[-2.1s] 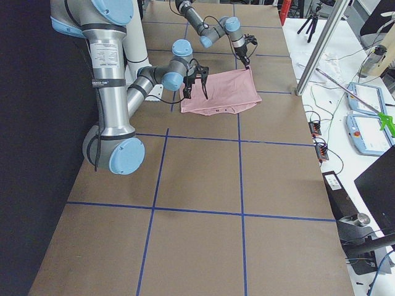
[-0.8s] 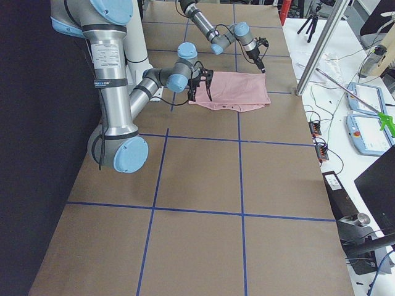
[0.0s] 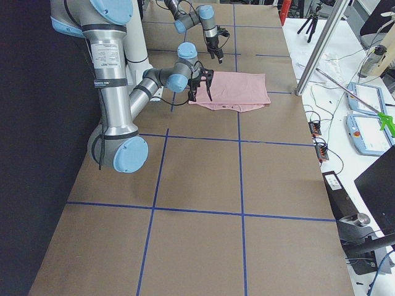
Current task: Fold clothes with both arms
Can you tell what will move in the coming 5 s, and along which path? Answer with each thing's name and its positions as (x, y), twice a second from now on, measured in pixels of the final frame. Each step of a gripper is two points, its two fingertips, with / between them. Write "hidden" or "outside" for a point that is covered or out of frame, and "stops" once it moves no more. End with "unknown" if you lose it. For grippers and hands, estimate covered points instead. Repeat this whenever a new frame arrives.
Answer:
robot's left gripper: (212, 61)/(219, 65) (194, 68)/(202, 72) (188, 69)/(195, 75) (188, 71)/(195, 75) (193, 73)/(194, 73) (196, 71)/(196, 71) stops
robot's right gripper: (198, 88)/(195, 101) (198, 88)/(195, 101) (199, 88)/(195, 101) (199, 88)/(195, 102) (199, 88)/(195, 102) (199, 91)/(195, 104) (203, 91)/(196, 102) (202, 95)/(195, 104) (201, 97)/(194, 106) (200, 97)/(194, 106) (199, 101)/(196, 104)

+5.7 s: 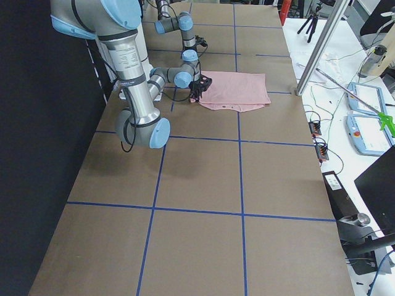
pink shirt: (230, 91) (228, 90) (227, 90) (225, 90) (223, 91) (222, 91) (225, 92) (229, 93) (234, 94) (240, 95) (243, 96)
robot's left gripper: (195, 71)/(195, 71) (195, 70)/(195, 70) (188, 70)/(188, 70) (180, 66)/(180, 66) (182, 61)/(182, 61) (196, 61)/(196, 61) (204, 63)/(205, 63) (235, 65)/(235, 65) (253, 56)/(257, 58) (252, 53)/(258, 56) (256, 29)/(259, 33)
robot's right gripper: (198, 100)/(198, 100) (199, 98)/(199, 99) (195, 98)/(195, 99) (184, 92)/(184, 92) (189, 90)/(189, 91) (202, 92)/(201, 93) (211, 91)/(211, 92) (243, 93)/(243, 94) (265, 96)/(262, 102) (278, 95)/(274, 107) (288, 123)/(289, 137)

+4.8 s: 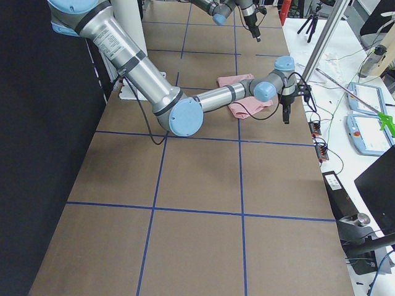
robot's left gripper: (254, 40)/(259, 44) (256, 9)/(255, 14) outside outside outside/(230, 2) outside/(225, 1) outside/(222, 0) stops
robot's right gripper: (288, 110)/(286, 122) (279, 150)/(284, 168) (247, 162)/(251, 182) (224, 171)/(229, 192) (217, 179)/(221, 200) (213, 184)/(216, 205) (215, 183)/(217, 205) (217, 182)/(218, 204) (218, 183)/(219, 205) (219, 185)/(218, 207) (219, 186)/(218, 209)

